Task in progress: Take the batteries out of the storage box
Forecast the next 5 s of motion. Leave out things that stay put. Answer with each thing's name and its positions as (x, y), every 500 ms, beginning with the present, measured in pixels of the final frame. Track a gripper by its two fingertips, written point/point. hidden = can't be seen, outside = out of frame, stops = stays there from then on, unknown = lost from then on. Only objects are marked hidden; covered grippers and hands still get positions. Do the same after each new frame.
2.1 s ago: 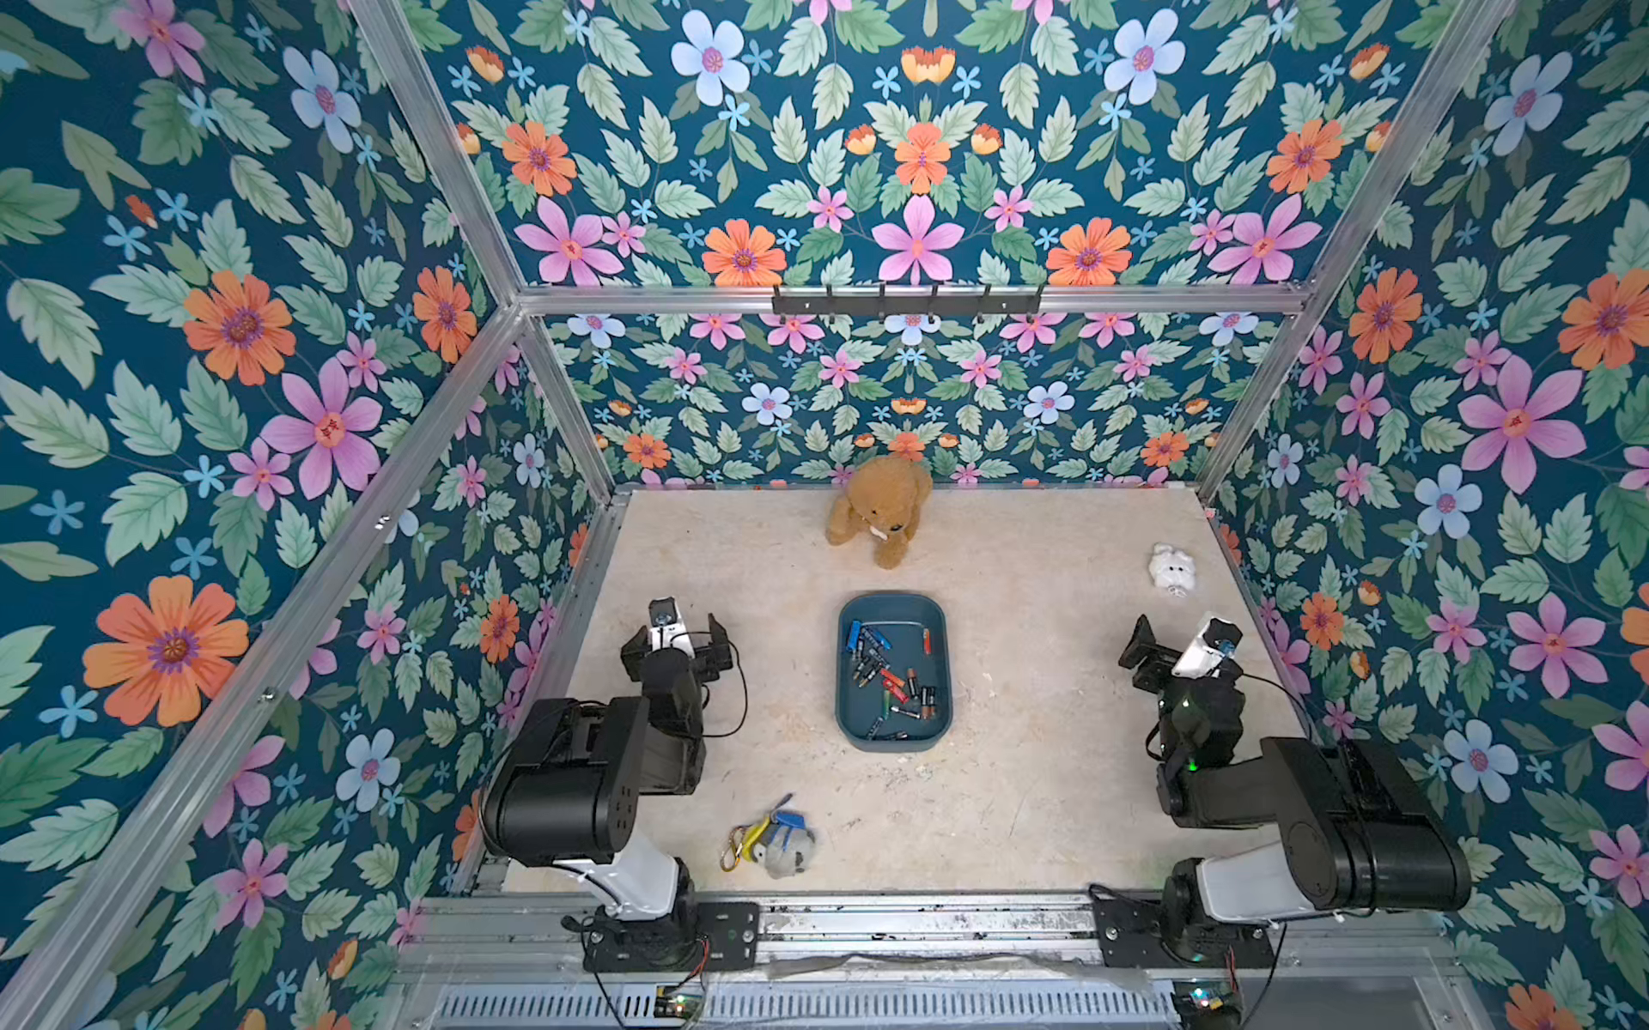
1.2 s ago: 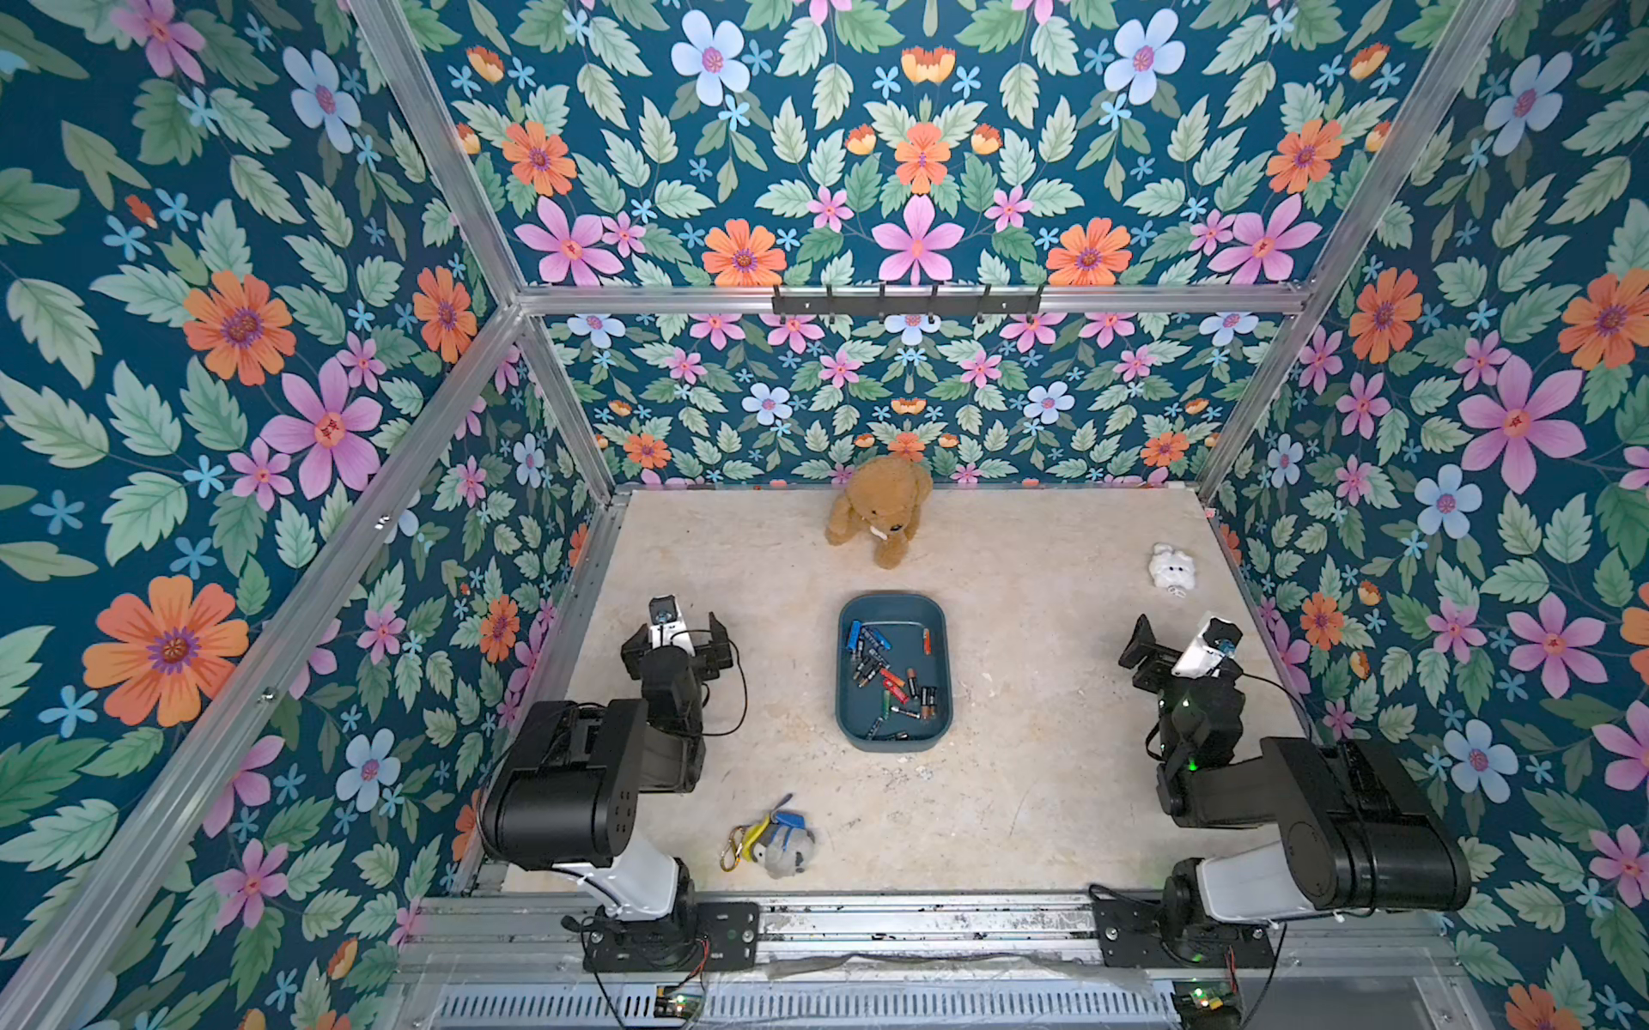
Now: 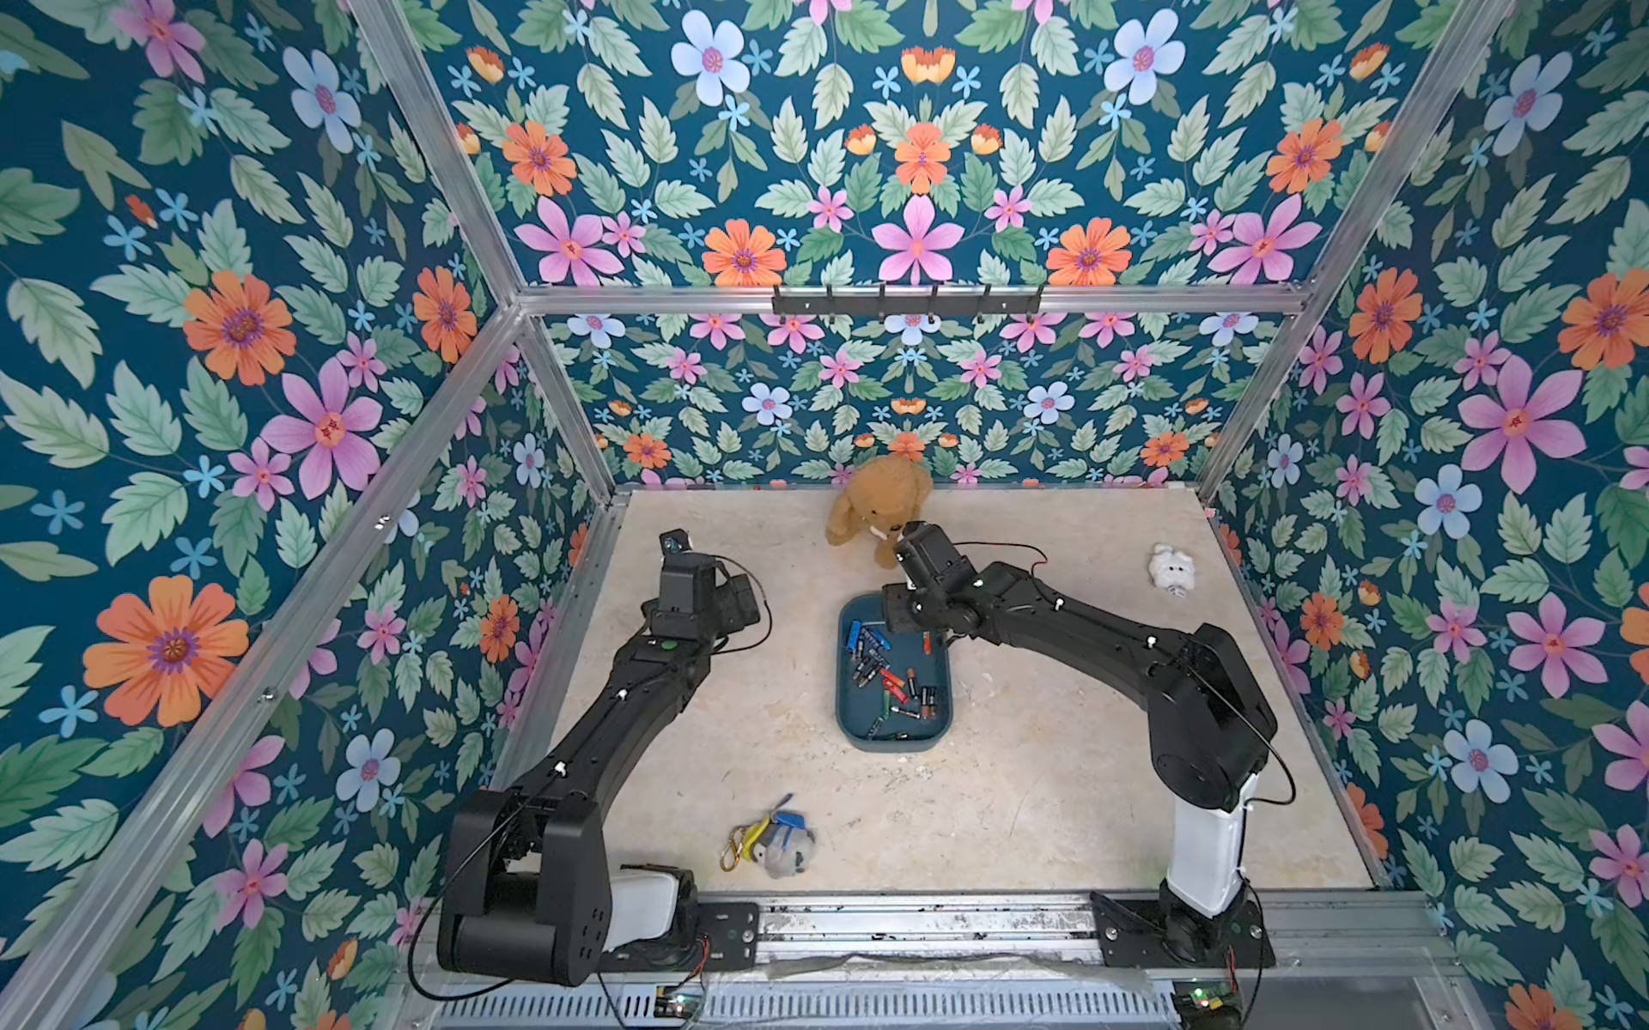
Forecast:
black and red battery: (912, 685) (912, 685) (912, 685) hidden hidden (937, 664) (991, 645) (1001, 659) stops
left gripper: (721, 587)/(750, 579) (742, 615)/(768, 610) (750, 628)/(776, 623) (757, 631)/(780, 625) (764, 628)/(787, 623) (775, 617)/(801, 612) (817, 615)/(843, 611) (861, 630)/(885, 629) (867, 647)/(889, 648) (865, 661)/(885, 663) (862, 669)/(883, 671)
right gripper: (891, 626)/(928, 626) (904, 646)/(930, 646) (904, 675)/(928, 672) (907, 686)/(925, 683) (911, 685)/(924, 683) (930, 661)/(945, 659) (984, 643)/(999, 642) stops

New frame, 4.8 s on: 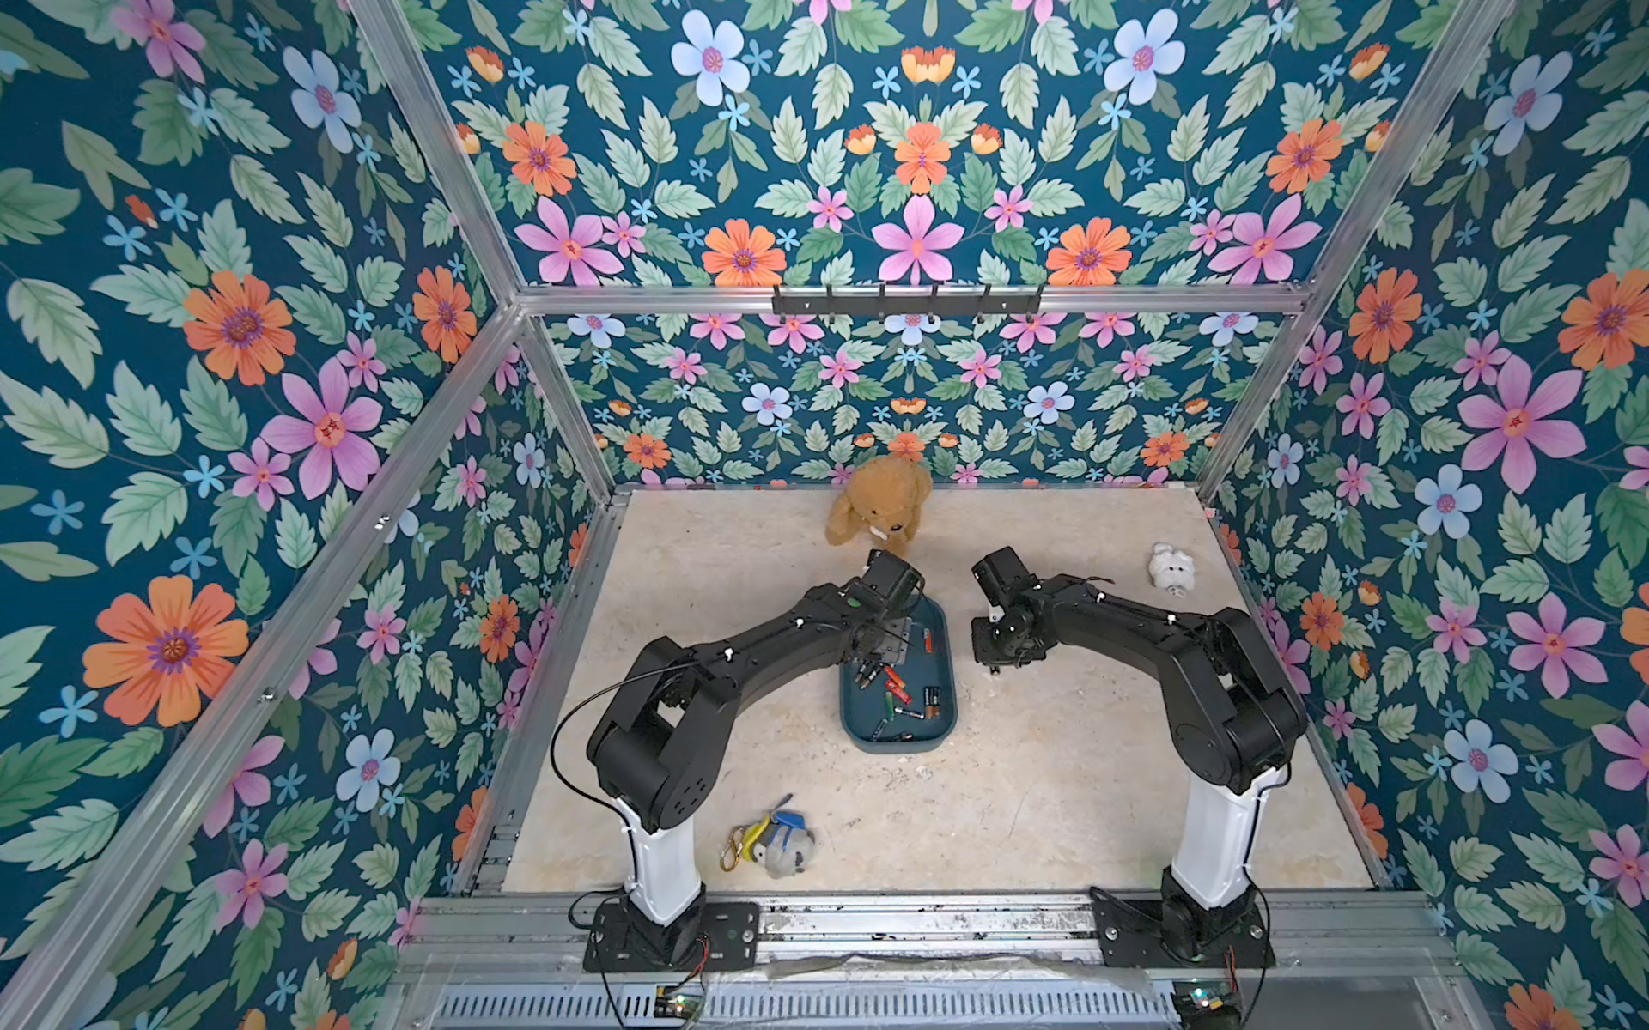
black battery: (868, 675) (868, 675) hidden hidden hidden (866, 651) (831, 654) (798, 658) (805, 665) stops
left gripper: (863, 667)/(884, 669) (861, 671)/(882, 674) (861, 676)/(879, 679) (863, 677)/(876, 680) (863, 675)/(876, 678) (861, 654)/(874, 657) (824, 651)/(839, 653) (790, 656)/(806, 656) stops
right gripper: (984, 662)/(1005, 662) (991, 638)/(1011, 638) (994, 633)/(1015, 633) (995, 633)/(1015, 633) (997, 633)/(1017, 633) (991, 631)/(1012, 631) (971, 632)/(992, 632) (950, 636)/(971, 636) (936, 648)/(957, 646) (929, 655)/(950, 653) (919, 666)/(940, 663)

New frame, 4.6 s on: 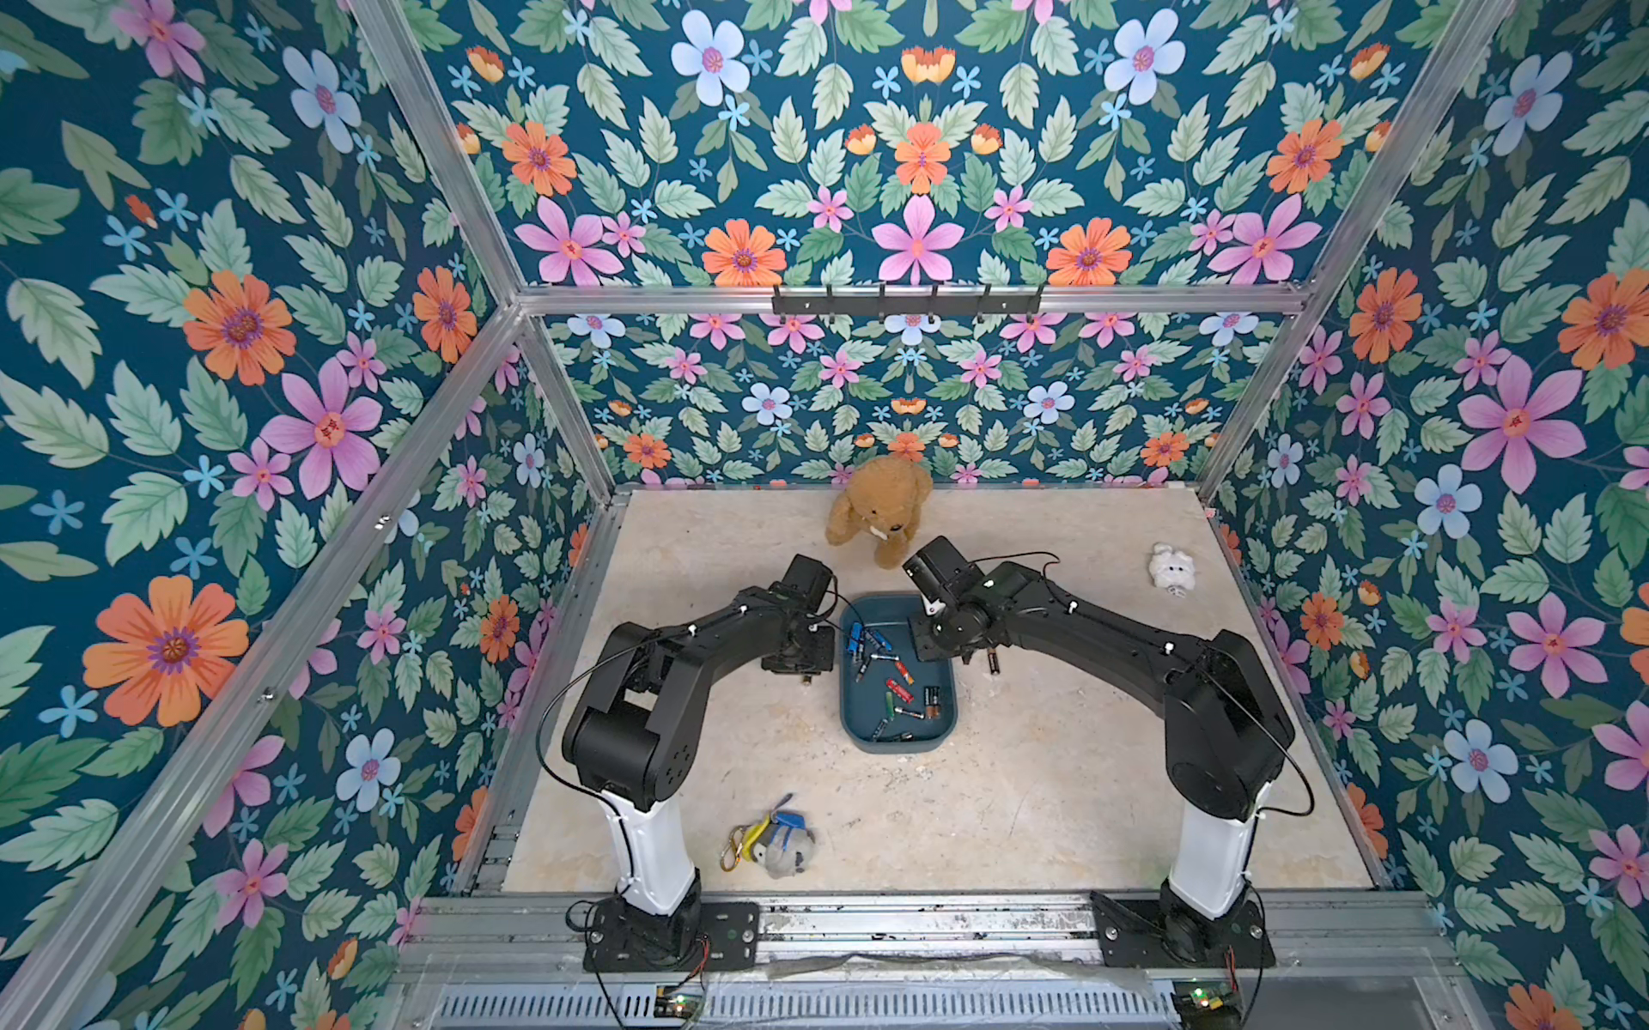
left gripper: (799, 669)/(817, 669) (792, 660)/(811, 660) (785, 651)/(805, 651) (778, 641)/(799, 641) (775, 652)/(795, 652) (772, 659)/(793, 659) stops
right gripper: (928, 657)/(948, 654) (917, 669)/(938, 665) (907, 681)/(928, 676) (897, 693)/(917, 688) (895, 698)/(914, 693) (894, 700)/(909, 695) (894, 696)/(907, 691) (906, 675)/(919, 670) (962, 651)/(975, 649) (1010, 657)/(1026, 654) (1016, 665)/(1031, 663)

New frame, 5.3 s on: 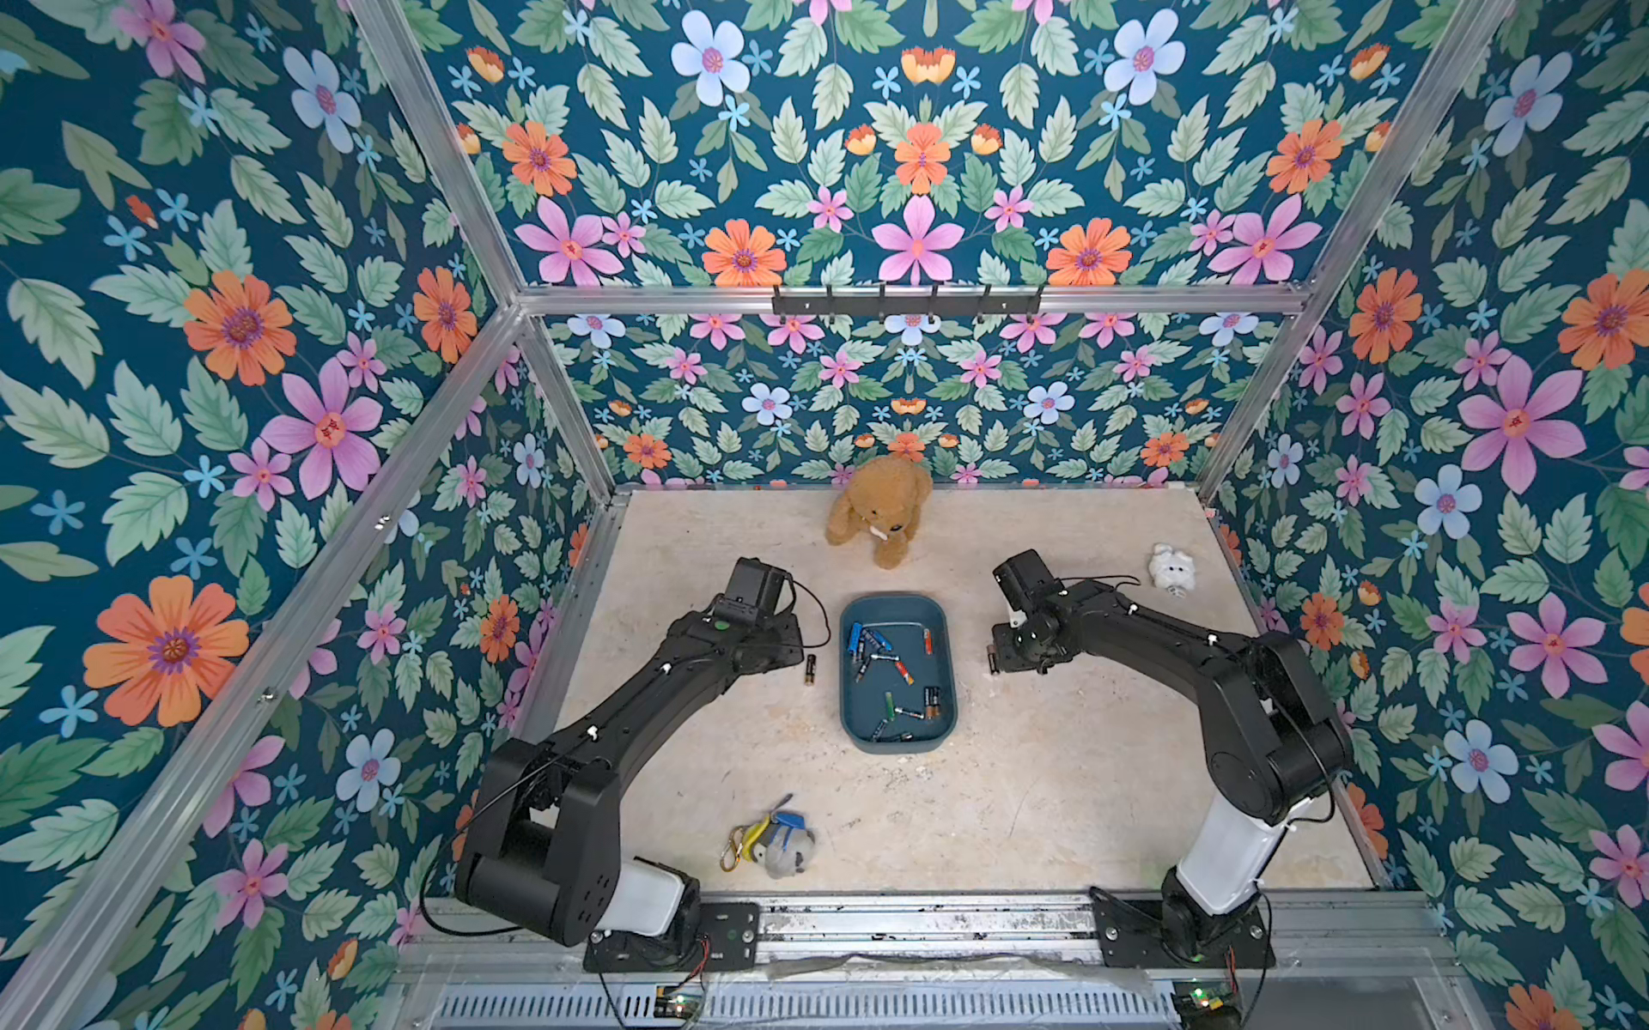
left gripper: (765, 667)/(786, 667) (765, 668)/(786, 668) (765, 669)/(786, 669) (767, 668)/(788, 668) (770, 665)/(790, 665) (815, 666)/(835, 667) (858, 675)/(879, 678) (877, 694)/(897, 695) stops

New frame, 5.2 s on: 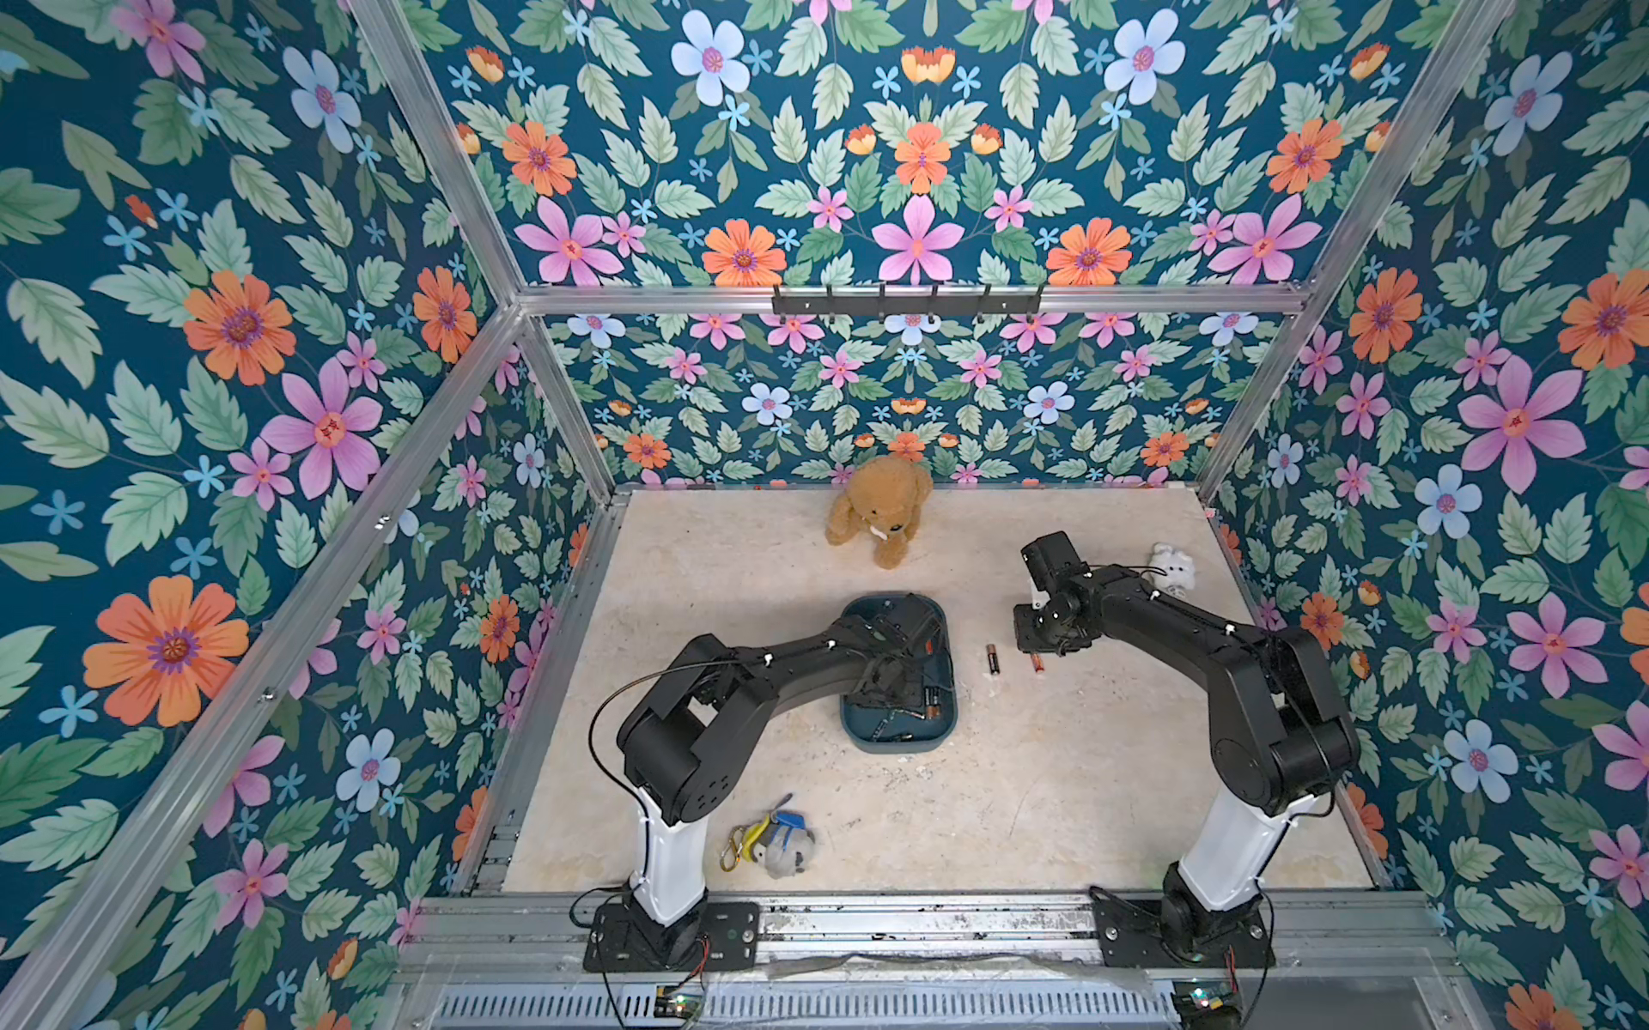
left gripper: (884, 703)/(897, 703) (884, 686)/(897, 686) (853, 662)/(866, 662) (791, 651)/(806, 651) (777, 657)/(792, 657) (776, 667)/(791, 667) (778, 669)/(794, 669) (778, 669)/(794, 669) (777, 666)/(795, 666) (776, 663)/(796, 663) (776, 641)/(796, 641)
right gripper: (1033, 649)/(1054, 646) (1029, 638)/(1049, 636) (1017, 628)/(1038, 628) (1000, 626)/(1021, 626) (999, 629)/(1020, 629) (1002, 633)/(1023, 633) (1002, 636)/(1023, 633) (1002, 636)/(1023, 633) (1001, 635)/(1022, 633) (1000, 634)/(1021, 633) (984, 623)/(1005, 623)

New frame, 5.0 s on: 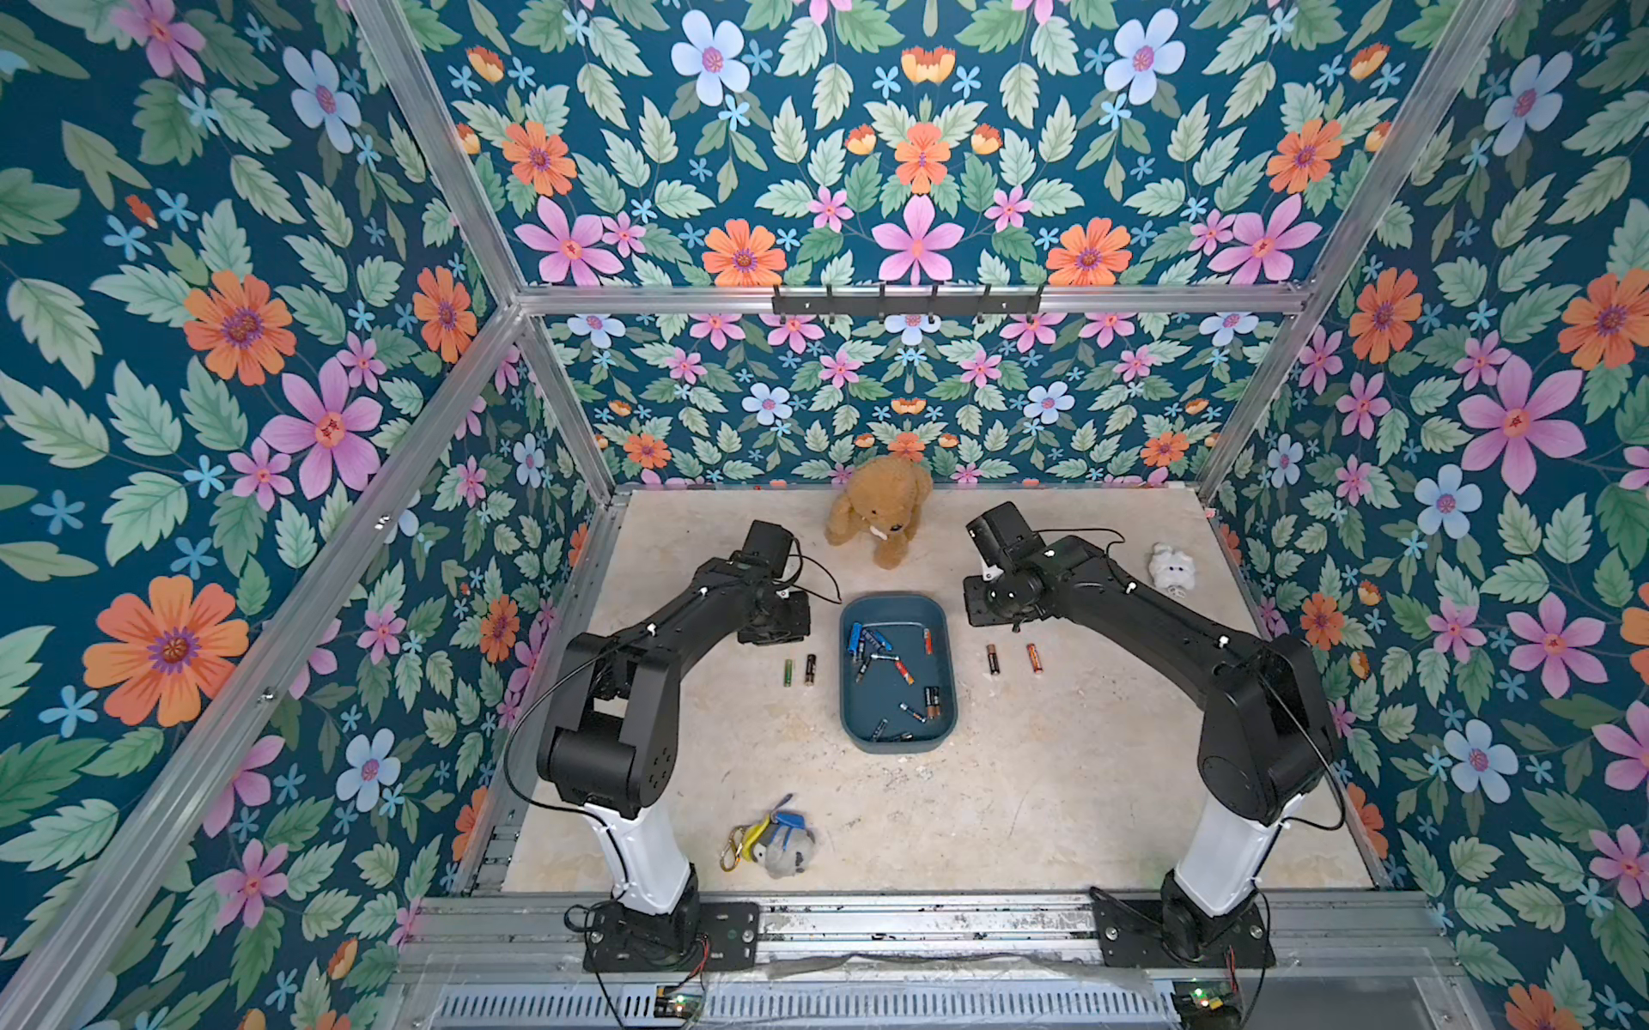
red battery: (904, 672) (904, 672) hidden hidden hidden hidden hidden (930, 646) hidden hidden hidden
right gripper: (984, 623)/(1005, 623) (920, 649)/(940, 646) (902, 675)/(920, 669) (901, 677)/(917, 672) (899, 679)/(915, 674) (899, 678)/(912, 672) (897, 657)/(910, 651) (949, 641)/(964, 638) (999, 643)/(1015, 641) (1009, 658)/(1025, 655) (1007, 664)/(1023, 662)

